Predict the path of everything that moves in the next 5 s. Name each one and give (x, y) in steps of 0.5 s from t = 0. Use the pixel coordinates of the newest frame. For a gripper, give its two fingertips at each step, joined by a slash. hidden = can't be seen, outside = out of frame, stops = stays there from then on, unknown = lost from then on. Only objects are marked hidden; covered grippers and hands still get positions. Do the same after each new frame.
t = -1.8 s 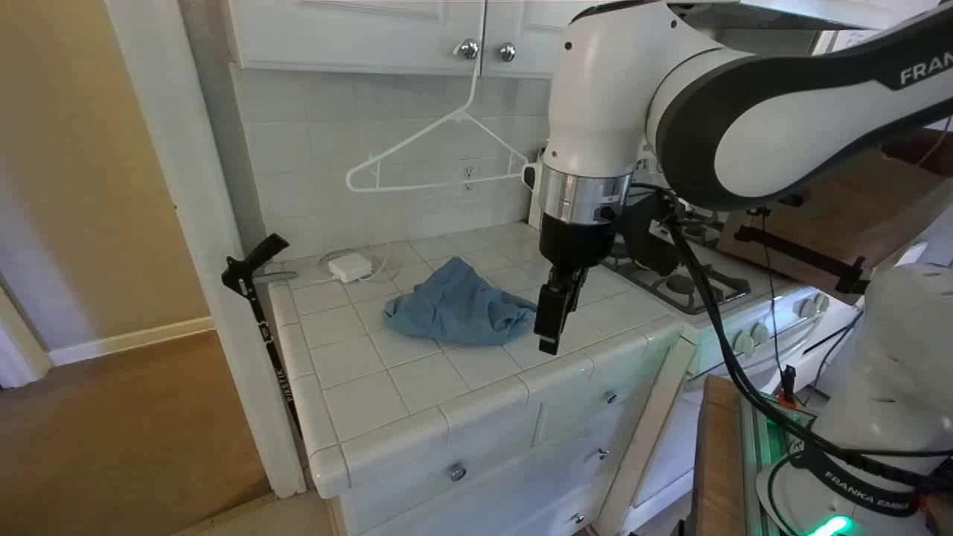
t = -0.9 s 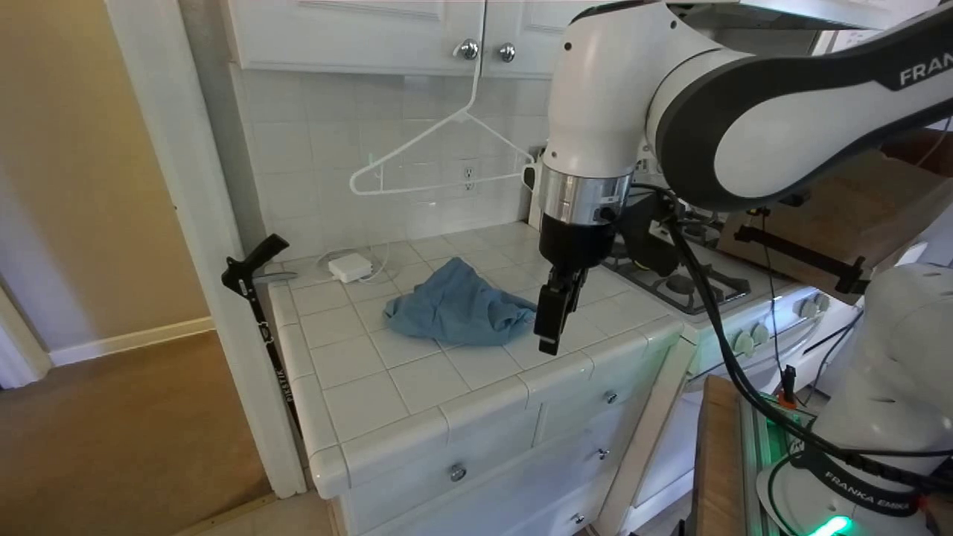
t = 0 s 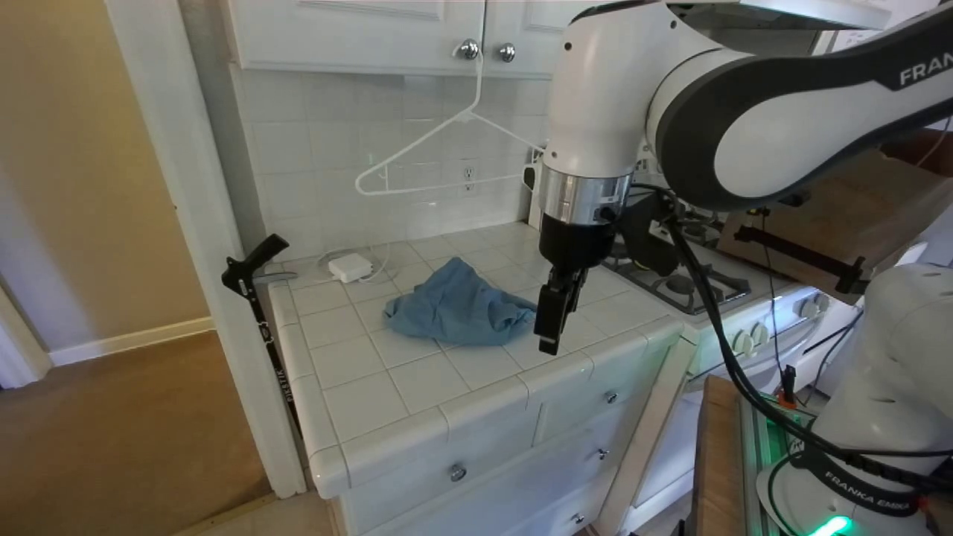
gripper: (567, 307)/(548, 346) (566, 286)/(536, 318) (552, 278)/(512, 300) (530, 278)/(488, 291) (521, 284)/(479, 295) (507, 289)/(464, 294) (500, 303)/(468, 306) (484, 293)/(473, 294) (470, 271)/(469, 271) (494, 273)/(477, 275) (501, 274)/(461, 277)

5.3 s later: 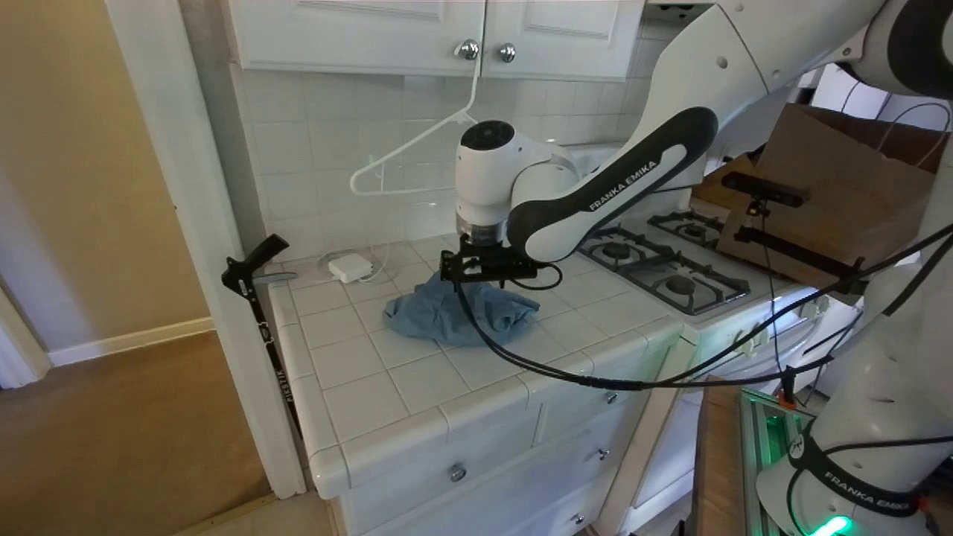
blue cloth garment: (460, 310) (460, 310) (459, 305) (459, 300) (462, 291) (472, 293) (502, 294) (540, 293) (569, 298) (581, 299) (585, 302)
gripper: (499, 284)/(457, 287) (487, 299)/(465, 300) (475, 303)/(474, 303) (473, 281)/(472, 281) (480, 254)/(479, 254) (496, 241)/(495, 241) (537, 243)/(536, 243) (598, 244)/(598, 244) (634, 254)/(633, 254) (647, 266)/(646, 266) (640, 262)/(627, 258)

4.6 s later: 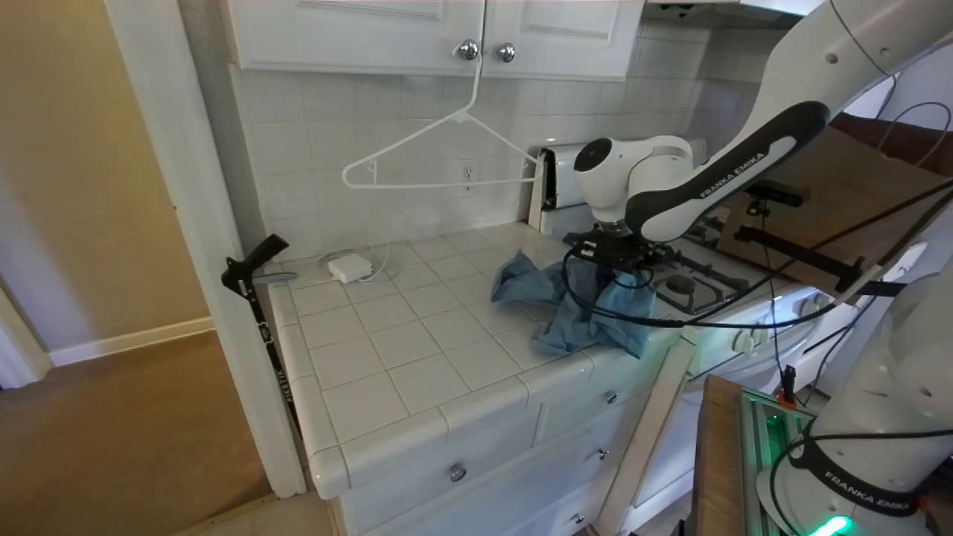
blue cloth garment: (584, 299) (585, 303) (585, 304) (585, 304) (585, 304) (585, 304) (583, 303) (573, 301) (547, 291) (524, 275) (521, 265)
gripper: (646, 267)/(645, 267) (637, 255)/(620, 250) (611, 234)/(572, 228) (585, 246)/(545, 238) (554, 264)/(517, 251) (540, 278)/(514, 269) (525, 279)/(518, 276) (512, 270)/(511, 270) (497, 221)/(496, 221) (493, 202)/(492, 201) (500, 158)/(499, 158)

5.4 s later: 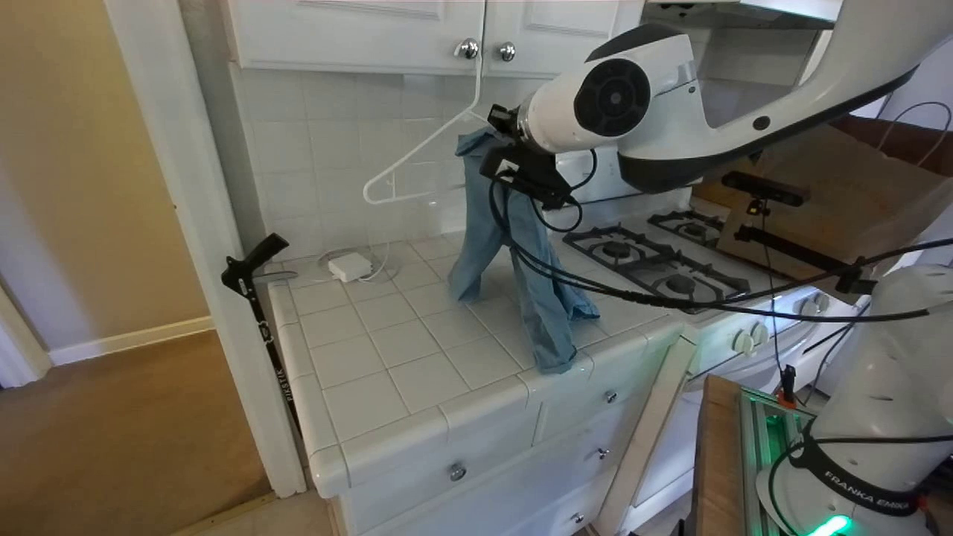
blue cloth garment: (520, 258) (511, 256) (496, 253) (478, 247) (468, 247) (471, 255) (472, 259) (474, 260) (476, 264) stops
white plastic clothes hanger: (459, 144) (449, 143) (435, 137) (422, 131) (417, 128) (422, 133) (423, 134) (427, 136) (433, 138) stops
gripper: (509, 134)/(508, 133) (494, 134)/(493, 134) (469, 136)/(468, 135) (446, 136)/(446, 136) (435, 139)/(434, 139) (433, 159)/(432, 159) (434, 167)/(431, 167) (445, 160)/(421, 163) (447, 150)/(408, 153) (447, 152)/(407, 154) (459, 164)/(417, 166)

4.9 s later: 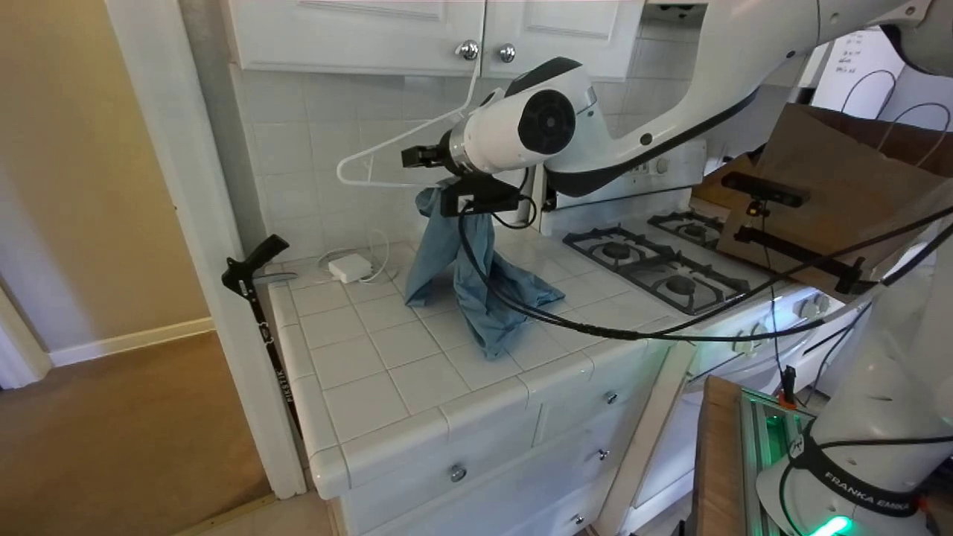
blue cloth garment: (476, 268) (476, 266) (476, 265) (476, 265) (476, 265) (476, 265) (476, 264) (473, 261) (465, 255) (459, 246) (458, 235)
gripper: (451, 159)/(410, 161) (486, 171)/(443, 176) (505, 196)/(463, 207) (513, 219)/(474, 231) (511, 238)/(474, 248) (503, 250)/(471, 257) (480, 249)/(469, 252) (467, 239)/(465, 240) (456, 206)/(455, 206) (454, 176)/(453, 176) (458, 150)/(457, 150)

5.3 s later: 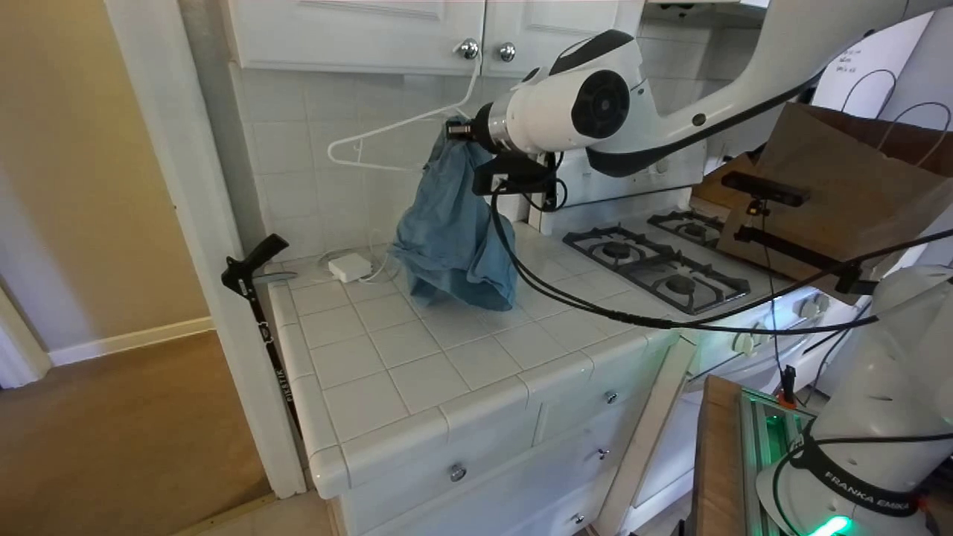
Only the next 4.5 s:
blue cloth garment: (457, 228) (450, 223) (445, 229) (446, 240) (444, 244) (448, 240) (298, 246) (268, 252) (372, 254) (456, 256)
white plastic clothes hanger: (432, 130) (431, 127) (430, 130) (430, 133) (427, 134) (433, 132) (269, 138) (237, 141) (351, 141) (442, 141)
gripper: (458, 136)/(457, 136) (451, 129)/(450, 129) (444, 146)/(443, 146) (440, 167)/(439, 168) (434, 172)/(430, 173) (446, 153)/(424, 161) (455, 158)/(421, 171) (462, 156)/(425, 168) (473, 153)/(431, 167) (486, 156)/(443, 170)

